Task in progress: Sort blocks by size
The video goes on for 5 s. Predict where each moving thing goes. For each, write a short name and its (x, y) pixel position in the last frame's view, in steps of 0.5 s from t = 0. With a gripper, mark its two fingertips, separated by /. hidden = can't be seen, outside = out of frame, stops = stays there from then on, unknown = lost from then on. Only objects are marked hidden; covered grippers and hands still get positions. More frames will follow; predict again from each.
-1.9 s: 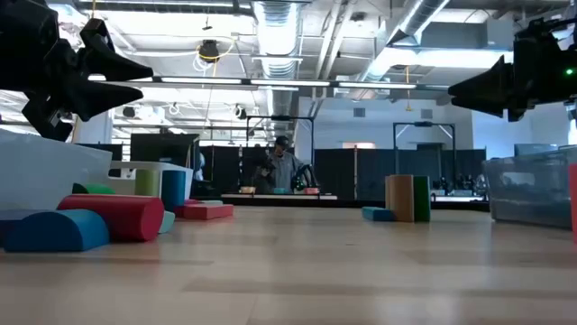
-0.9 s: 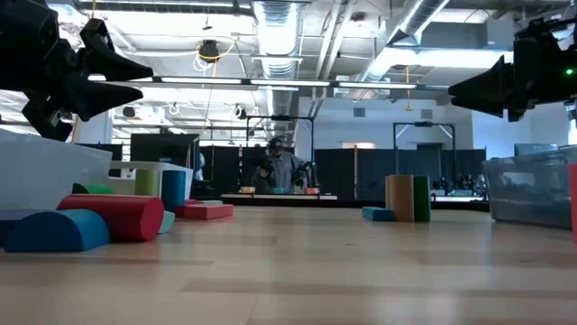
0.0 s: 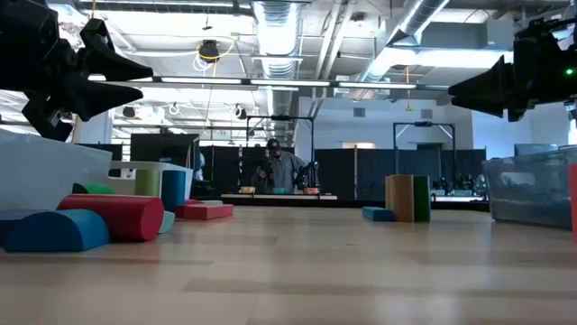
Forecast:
robot's left gripper: (151, 85)/(142, 104) (151, 85)/(142, 104) (151, 85)/(142, 104) (151, 85)/(142, 104) (151, 85)/(142, 104) (151, 85)/(142, 104) (151, 85)/(142, 104) (154, 58)/(150, 74) (156, 63)/(153, 80) (155, 89)/(148, 110) (151, 74)/(138, 77)

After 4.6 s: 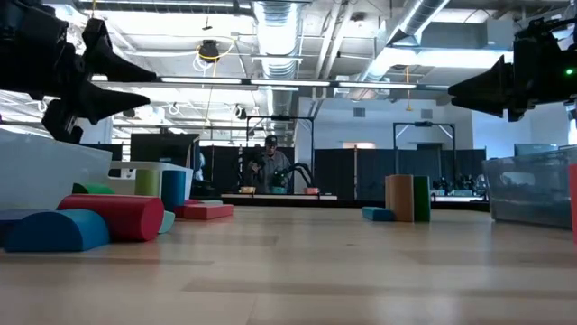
robot's left gripper: (155, 90)/(148, 111) (150, 62)/(136, 60) outside outside (306, 29)/(301, 24) (335, 97)/(330, 97) (250, 159)/(235, 157) (193, 168)/(175, 166) (179, 168)/(165, 166) (186, 169)/(173, 167) (187, 159)/(173, 157)

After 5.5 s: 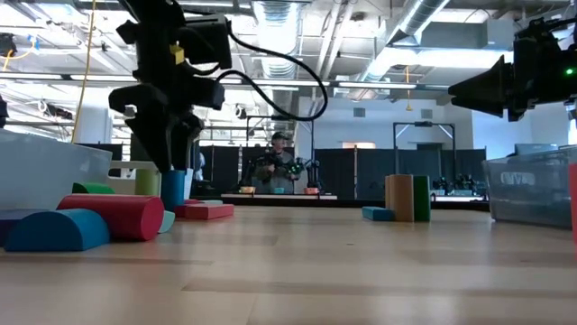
blue cylinder block: (173, 192) (173, 192) (173, 192) (174, 191) (176, 136) (106, 88) (38, 113) hidden hidden hidden hidden
robot's left gripper: (182, 174)/(167, 173) (185, 173)/(171, 171) (183, 185)/(172, 184) (181, 185)/(174, 185) (189, 140)/(182, 138) (108, 61)/(97, 52) (28, 119)/(10, 114) (25, 149)/(4, 146) (46, 139)/(25, 135) (150, 108)/(140, 106) (151, 154)/(135, 152)

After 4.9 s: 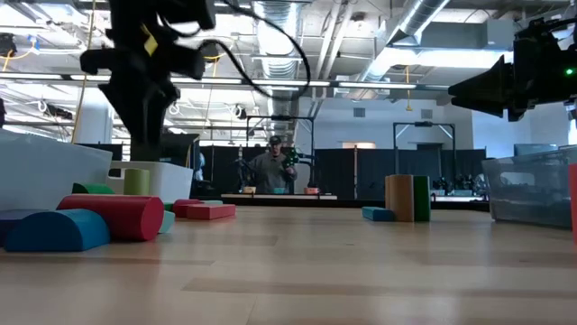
olive green cylinder block: (136, 191) (136, 191) (136, 191) (136, 191) (136, 190) (133, 168) (99, 104) (32, 125) hidden hidden hidden
robot's left gripper: (154, 147)/(141, 146) (152, 165)/(135, 163) (143, 176)/(127, 176) (141, 179)/(129, 178) (139, 184)/(131, 184) (145, 163)/(139, 162) (99, 87)/(89, 82) (32, 132)/(14, 129) (46, 142)/(22, 139) (116, 113)/(96, 111) (275, 63)/(270, 61)

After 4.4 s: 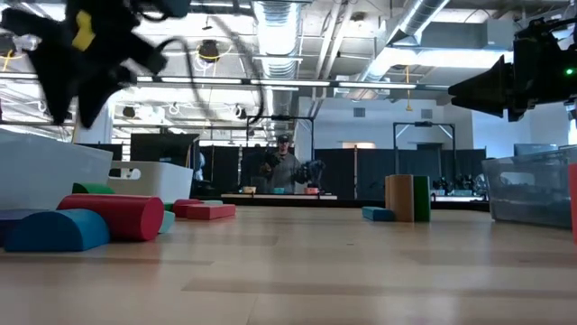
natural wood rounded block: (401, 199) (401, 199) (401, 199) (401, 199) (401, 199) (401, 199) (403, 199) (397, 188) (332, 139) (182, 100) (74, 99)
robot's left gripper: (85, 123)/(61, 121) (256, 68)/(248, 67) (330, 98)/(332, 93) (369, 138)/(376, 132) (388, 176)/(401, 169) (392, 185)/(410, 181) (402, 191)/(417, 190) (402, 196)/(410, 196) (337, 122)/(338, 121) (165, 52)/(160, 46) (52, 121)/(43, 119)

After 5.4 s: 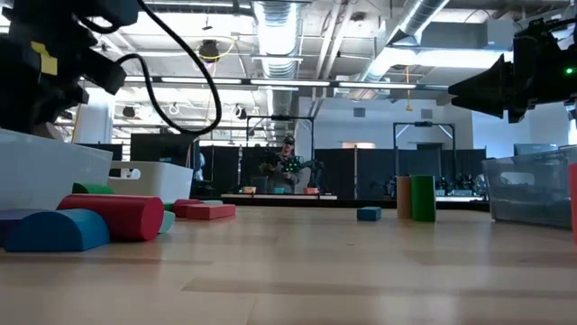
dark green cylinder block: (424, 199) (424, 199) (424, 199) (424, 199) (424, 199) (424, 199) (424, 199) (426, 199) (429, 199) (431, 196) (426, 181)
robot's left gripper: (27, 150)/(16, 149) (30, 151)/(14, 150) (34, 151)/(17, 151) (94, 115)/(82, 113) (135, 92)/(125, 89) (196, 73)/(188, 69) (225, 75)/(221, 73) (242, 115)/(235, 117) (253, 116)/(248, 118) (254, 116)/(249, 117) (259, 112)/(254, 113)
robot's right gripper: (446, 92)/(450, 103) (446, 92)/(450, 103) (446, 92)/(450, 103) (446, 92)/(450, 103) (446, 81)/(450, 98) (439, 74)/(440, 89) (414, 111)/(421, 118) (412, 159)/(420, 163) (418, 188)/(427, 185) (421, 184)/(428, 182) (424, 187)/(430, 185)

